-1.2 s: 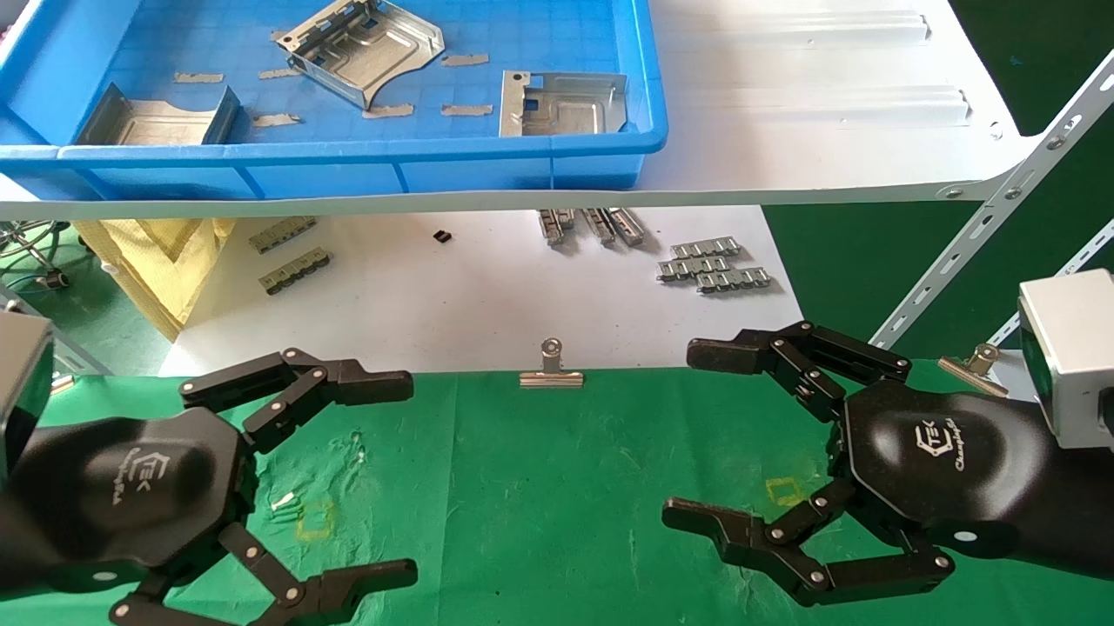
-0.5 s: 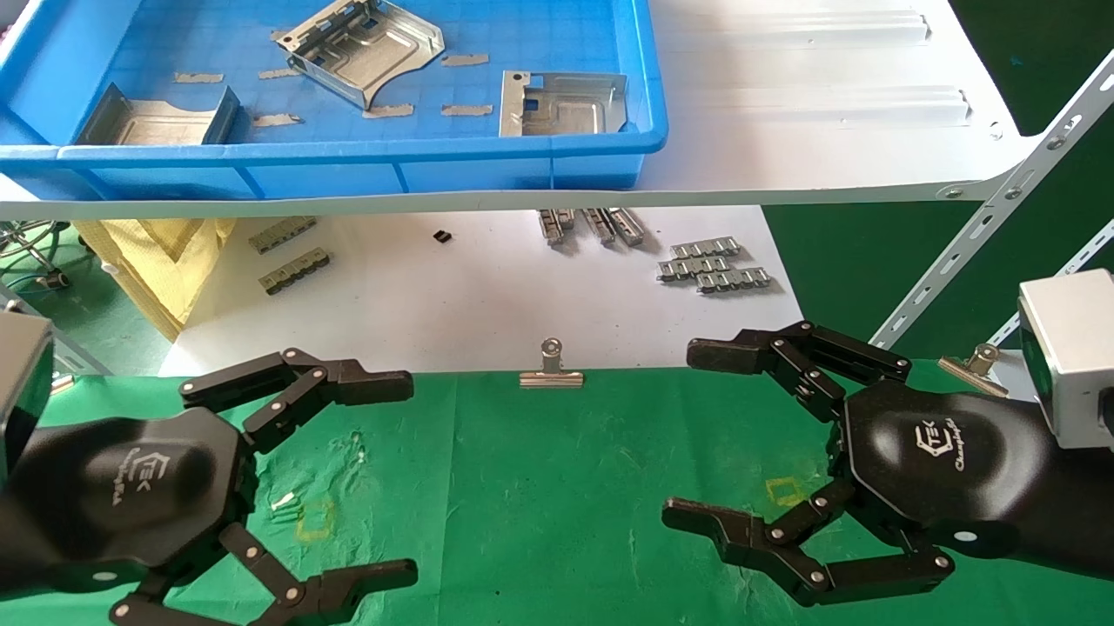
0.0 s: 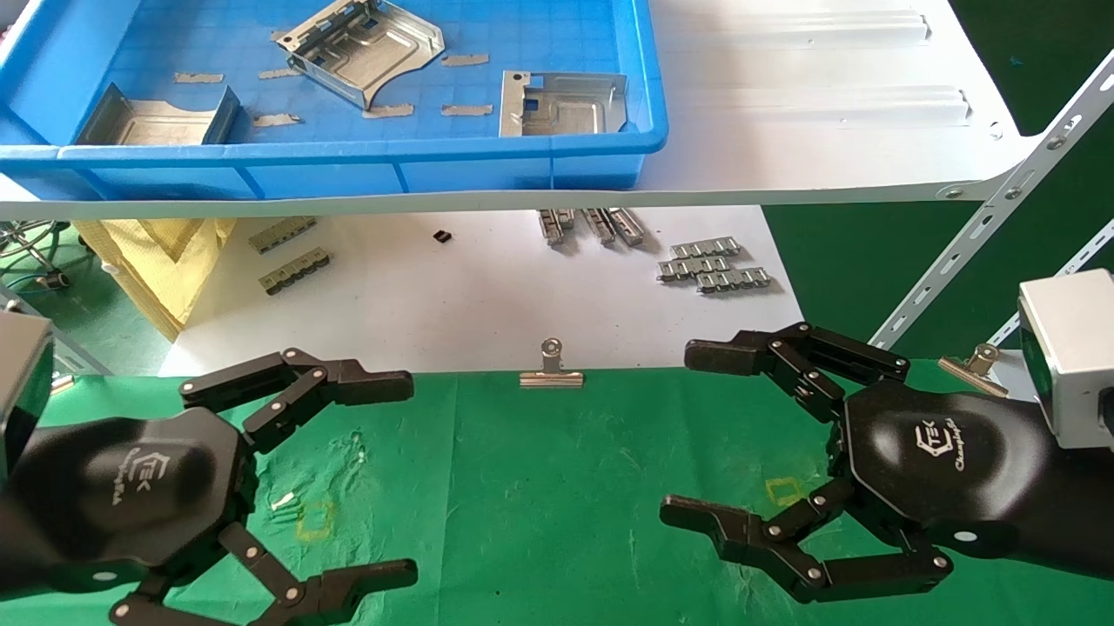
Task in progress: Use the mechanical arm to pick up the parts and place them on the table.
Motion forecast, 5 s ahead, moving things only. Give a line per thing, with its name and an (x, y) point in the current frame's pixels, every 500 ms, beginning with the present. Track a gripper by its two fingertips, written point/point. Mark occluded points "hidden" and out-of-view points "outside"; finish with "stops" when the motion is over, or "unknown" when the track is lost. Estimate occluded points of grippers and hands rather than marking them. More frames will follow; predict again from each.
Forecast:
square stamped metal bracket: (360, 49) (360, 49) (360, 49) (360, 49) (360, 49) (360, 49) (360, 49) (360, 49) (360, 49) (362, 49) (374, 31)
robot's left gripper: (411, 549)/(407, 394) (411, 549)/(407, 394) (411, 549)/(407, 394) (411, 549)/(407, 394) (411, 549)/(407, 394) (428, 391)/(408, 263) (419, 12)/outside (383, 9)/outside (355, 11)/outside (349, 16)/outside outside
robot's right gripper: (674, 506)/(686, 350) (662, 484)/(673, 362) (650, 446)/(656, 389) (648, 423)/(650, 409) (649, 420)/(649, 412) (649, 420)/(649, 412) (648, 432)/(652, 401) (655, 467)/(664, 373) (670, 499)/(682, 354) (676, 508)/(687, 349) (676, 508)/(688, 349)

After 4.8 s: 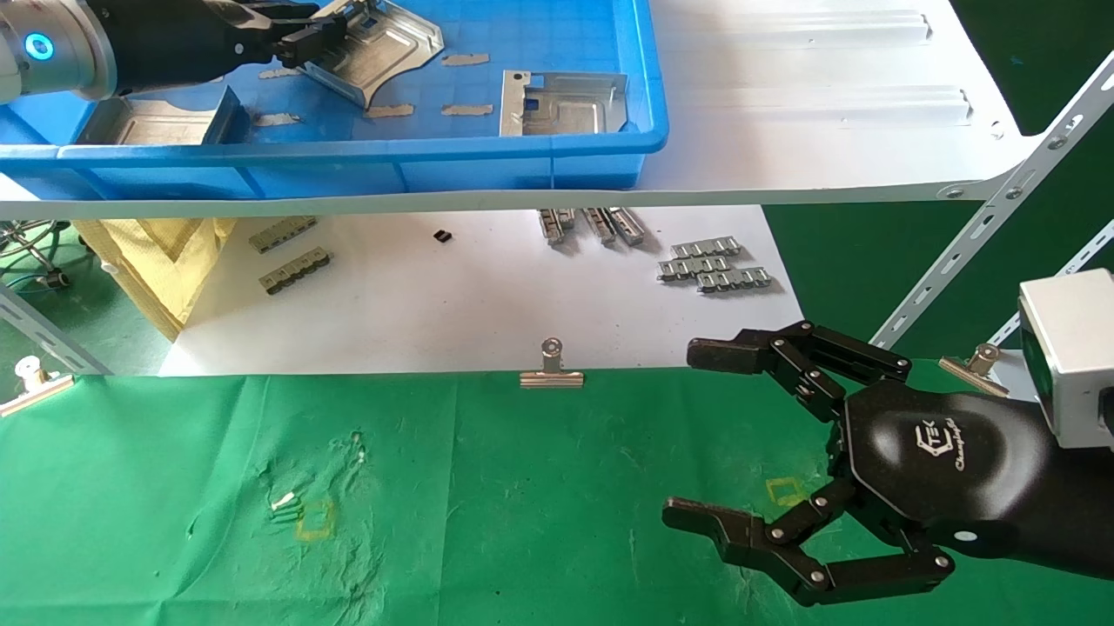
square stamped metal bracket: (364, 49) (390, 4) (426, 104) (359, 385) (302, 521) (298, 530) (313, 520) stops
robot's left gripper: (344, 9)/outside outside (405, 24)/(399, 10) (378, 284)/(377, 267) (301, 474)/(304, 461) (313, 471)/(316, 458) (338, 427)/(339, 403) (355, 380)/(344, 328) (367, 402)/(351, 322) (391, 418)/(374, 325) (405, 444)/(390, 337)

